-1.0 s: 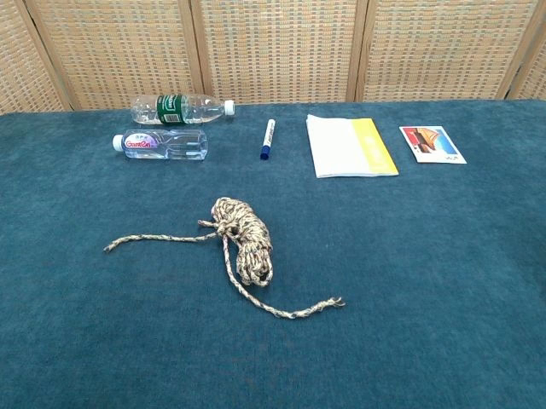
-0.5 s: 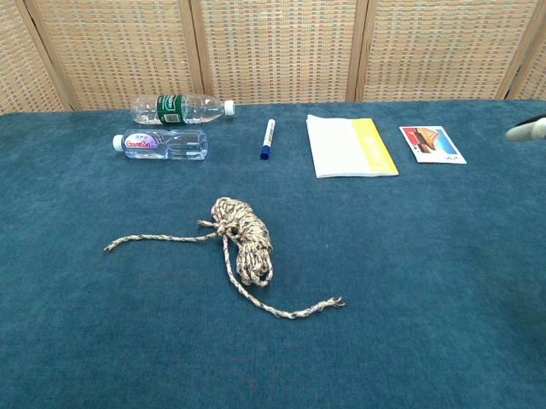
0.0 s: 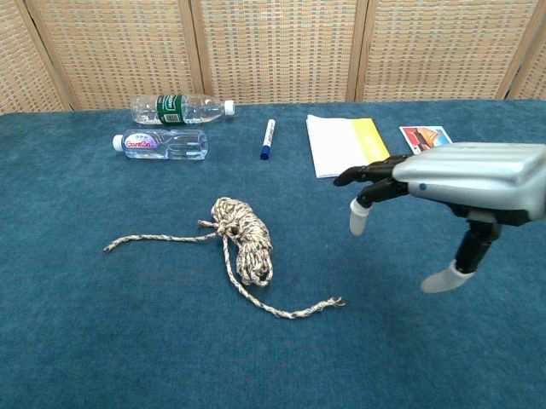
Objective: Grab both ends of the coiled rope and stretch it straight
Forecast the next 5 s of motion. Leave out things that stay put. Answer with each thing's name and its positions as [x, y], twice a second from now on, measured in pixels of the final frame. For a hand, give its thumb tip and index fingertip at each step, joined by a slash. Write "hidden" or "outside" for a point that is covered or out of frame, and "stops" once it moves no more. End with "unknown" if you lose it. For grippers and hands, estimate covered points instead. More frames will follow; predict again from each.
left robot hand: outside outside outside outside outside outside outside outside [74, 232]/[100, 177] [122, 234]/[134, 210] [133, 238]/[141, 223]
right robot hand: [424, 287]/[357, 233] [360, 294]/[328, 268] [342, 308]/[321, 287] [328, 315]/[311, 298] [322, 317]/[310, 305] [318, 315]/[312, 308] [317, 312]/[313, 307] [323, 309]/[319, 304] [336, 304]/[331, 299] [341, 306]/[337, 301] [343, 306]/[339, 301]

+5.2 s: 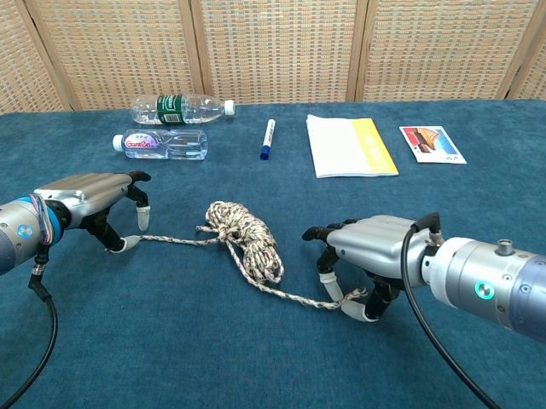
coiled beige braided rope: [247, 243] [247, 243] [247, 243] [247, 243] [248, 243] [251, 238] [257, 229] [260, 229] [258, 218] [259, 227] [260, 238]
left robot hand: [137, 239]/[143, 228] [140, 242]/[144, 233] [142, 242]/[145, 235] [144, 242]/[145, 236] [144, 239]/[146, 233] [140, 222]/[142, 217] [128, 195]/[129, 190] [98, 187]/[101, 182] [69, 182]/[71, 176] [54, 195]/[70, 141] outside
right robot hand: [344, 306]/[340, 301] [344, 304]/[340, 299] [346, 304]/[342, 299] [348, 305]/[344, 299] [349, 304]/[345, 298] [369, 281]/[365, 275] [423, 231]/[419, 226] [489, 206]/[485, 201] [525, 202]/[522, 197] [539, 216]/[507, 162] outside

